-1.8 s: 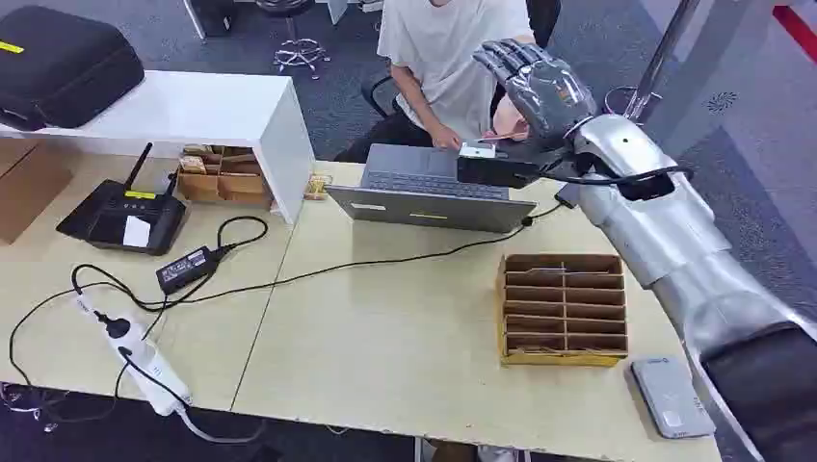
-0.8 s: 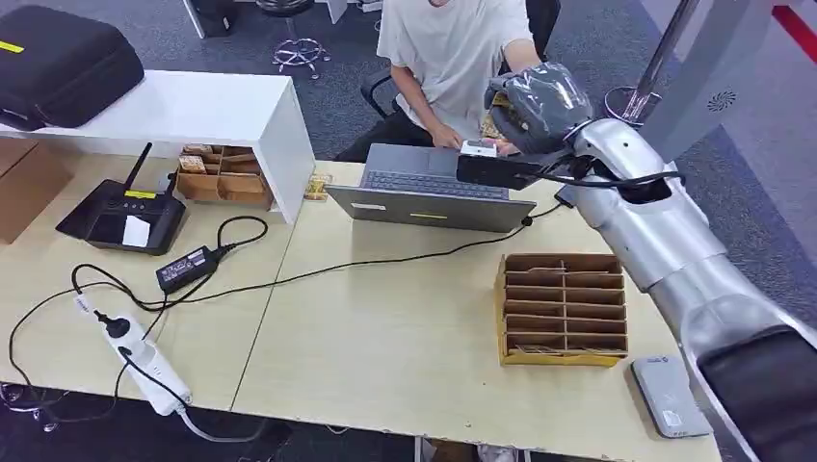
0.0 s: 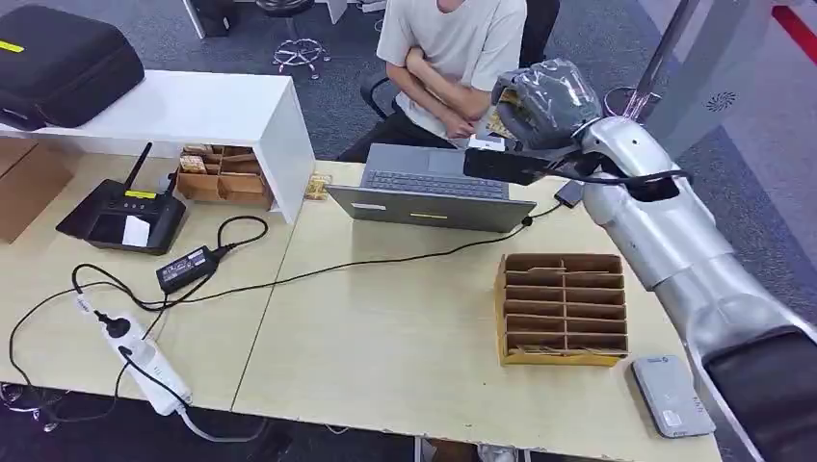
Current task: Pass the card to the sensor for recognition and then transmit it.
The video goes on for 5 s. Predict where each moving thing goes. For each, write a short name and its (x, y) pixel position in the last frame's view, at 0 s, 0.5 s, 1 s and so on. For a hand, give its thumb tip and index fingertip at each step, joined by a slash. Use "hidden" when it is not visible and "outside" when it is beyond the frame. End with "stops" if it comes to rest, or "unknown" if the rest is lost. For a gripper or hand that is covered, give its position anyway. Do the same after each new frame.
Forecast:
yellow card: (502, 116) (614, 130) (675, 208) (689, 244) (680, 277) (692, 305) (718, 328) (744, 351) (738, 368) (713, 378) hidden
robot hand: (500, 107)/(494, 101) (615, 124)/(609, 110) (678, 203)/(670, 197) (692, 239)/(691, 230) (678, 272)/(673, 264) (691, 300)/(686, 292) (717, 322)/(716, 312) (743, 345)/(747, 332) (742, 356)/(738, 345) (709, 376)/(705, 366) (684, 358)/(680, 346)
human hand on the left: (471, 126)/(465, 137) (462, 64)/(470, 68) stops

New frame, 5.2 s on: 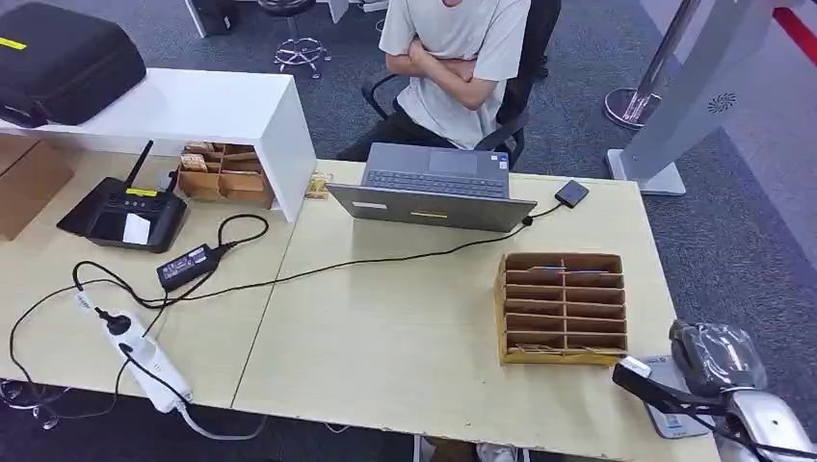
yellow card: hidden hidden hidden hidden hidden (366, 130) (325, 175) (318, 183) stops
robot hand: (675, 347)/(671, 334) (671, 345)/(668, 333) (657, 248)/(659, 239) (592, 140)/(590, 126) (537, 89)/(531, 72) (524, 109)/(506, 44) (506, 129)/(502, 54) (534, 202)/(531, 123) (569, 258)/(574, 182) (609, 289)/(620, 215) (633, 312)/(668, 232)
human hand on the left: (465, 60)/(474, 64) (465, 60)/(474, 64) (465, 60)/(474, 64) (461, 113)/(459, 121) (460, 134)/(454, 145) (460, 135)/(454, 145) (456, 134)/(451, 144) (456, 133)/(450, 143) (456, 133)/(449, 143) (461, 76)/(467, 81) (468, 54)/(477, 58)
human hand on the right: (419, 38)/(410, 46) (419, 38)/(410, 46) (419, 38)/(408, 46) (493, 98)/(502, 112) (514, 89)/(521, 119) (403, 119)/(402, 132) (330, 170)/(323, 186) (307, 174)/(306, 196) (312, 139)/(308, 160) (398, 56)/(388, 67) (422, 33)/(411, 41)

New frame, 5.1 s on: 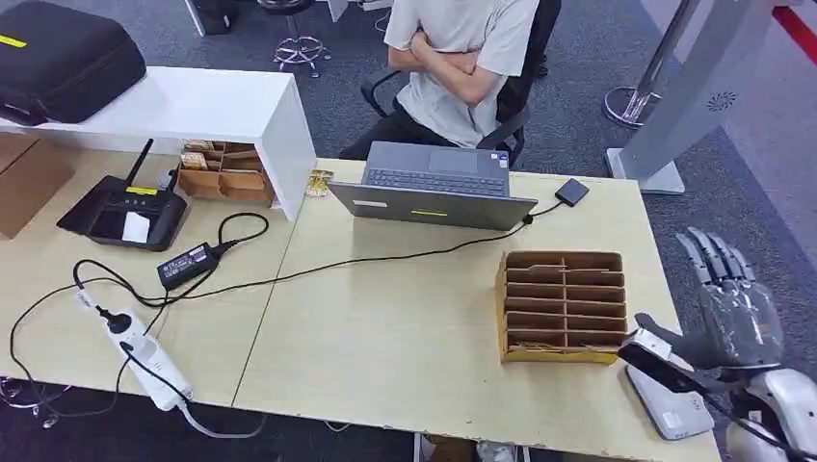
robot hand: (637, 317)/(678, 235) (705, 347)/(697, 241) (667, 359)/(659, 273) (581, 393)/(574, 311) (561, 402)/(557, 321) (569, 401)/(564, 324) (586, 391)/(588, 319) (608, 383)/(618, 311) (603, 387)/(615, 316) (597, 386)/(606, 327) (593, 378)/(597, 339)
human hand on the left: (470, 52)/(479, 56) (477, 54)/(486, 57) (470, 53)/(479, 57) (469, 46)/(479, 48) (468, 45)/(478, 46) (481, 45)/(492, 46) (476, 45)/(486, 45) (472, 49)/(483, 49) (473, 56)/(483, 57) (479, 55)/(489, 58) (489, 48)/(497, 55)
human hand on the right: (423, 32)/(412, 40) (424, 32)/(414, 40) (416, 34)/(406, 41) (411, 37)/(400, 44) (406, 41)/(395, 49) (416, 42)/(406, 50) (412, 47)/(402, 54) (408, 49)/(398, 55) (408, 56)/(398, 62) stops

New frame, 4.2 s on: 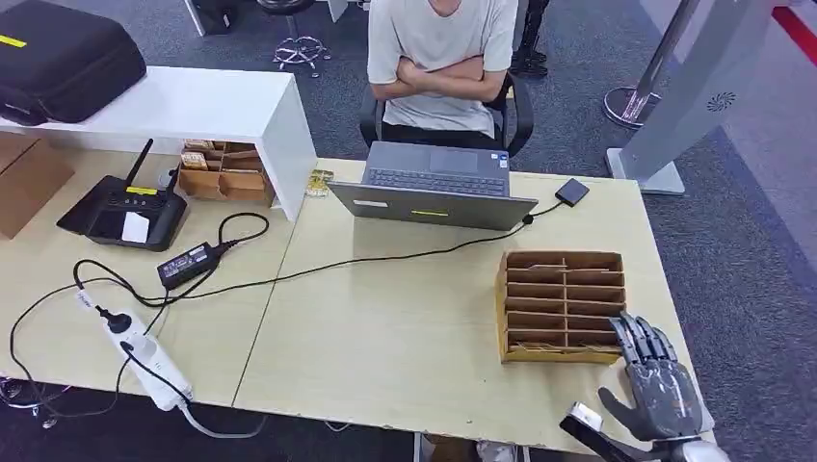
cardboard divider box: (563, 308) (566, 314) (569, 321) (572, 328) stops
robot hand: (600, 391)/(611, 319) (596, 383)/(603, 332) (592, 375)/(594, 345) (587, 368)/(585, 357) (587, 366)/(583, 357) (589, 367)/(584, 358) (593, 361)/(584, 351) (590, 361)/(596, 320) (593, 374)/(613, 309) (605, 398)/(618, 325) (583, 420)/(589, 344)
human hand on the left: (474, 59)/(484, 60) (483, 52)/(492, 57) (492, 45)/(501, 53) (502, 38)/(509, 50) (499, 51)/(509, 58) stops

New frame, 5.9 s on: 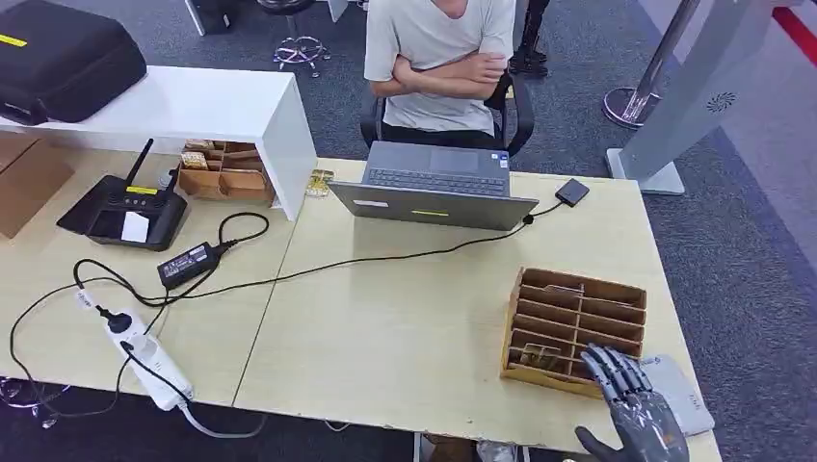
cardboard divider box: (574, 333) (574, 333) (580, 347) (584, 357) (583, 356) (583, 356) (583, 356) (583, 356) (583, 356) (585, 359) (590, 376)
robot hand: (577, 429)/(583, 354) (583, 419)/(583, 370) (587, 410)/(584, 383) (586, 405)/(584, 383) (587, 409)/(592, 353) (599, 412)/(608, 340) (612, 428)/(626, 351) (625, 444)/(645, 361) (634, 450)/(638, 370) (642, 425)/(640, 393) (645, 414)/(640, 404)

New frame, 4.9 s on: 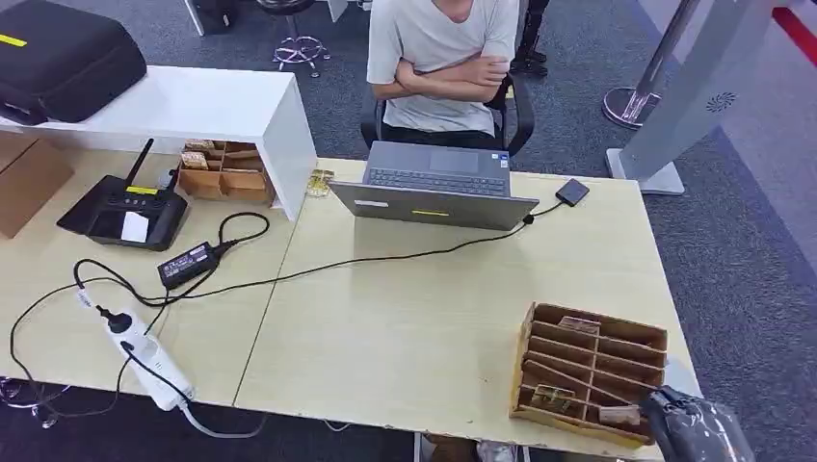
robot hand: (645, 412)/(641, 401) (647, 419)/(640, 411) (647, 419)/(639, 411) (646, 418)/(638, 409) (646, 408)/(638, 399) (655, 394)/(645, 387) (681, 374)/(667, 366) (664, 376)/(678, 338) (632, 391)/(660, 320) (604, 397)/(624, 322) (577, 390)/(595, 316)
human hand on the left: (499, 56)/(511, 63) (499, 56)/(511, 63) (499, 56)/(511, 63) (499, 56)/(511, 63) (499, 56)/(511, 63) (499, 56)/(511, 63) (499, 56)/(511, 63) (505, 56)/(516, 63) (511, 53)/(523, 61) (489, 78)/(495, 86) (442, 128)/(439, 136)
human hand on the right: (408, 60)/(398, 68) (408, 60)/(398, 68) (408, 60)/(398, 68) (408, 60)/(398, 68) (408, 60)/(398, 68) (408, 60)/(398, 68) (408, 60)/(398, 68) (413, 64)/(403, 71) (418, 65)/(409, 71) (473, 103)/(463, 111) (571, 178)/(562, 193)

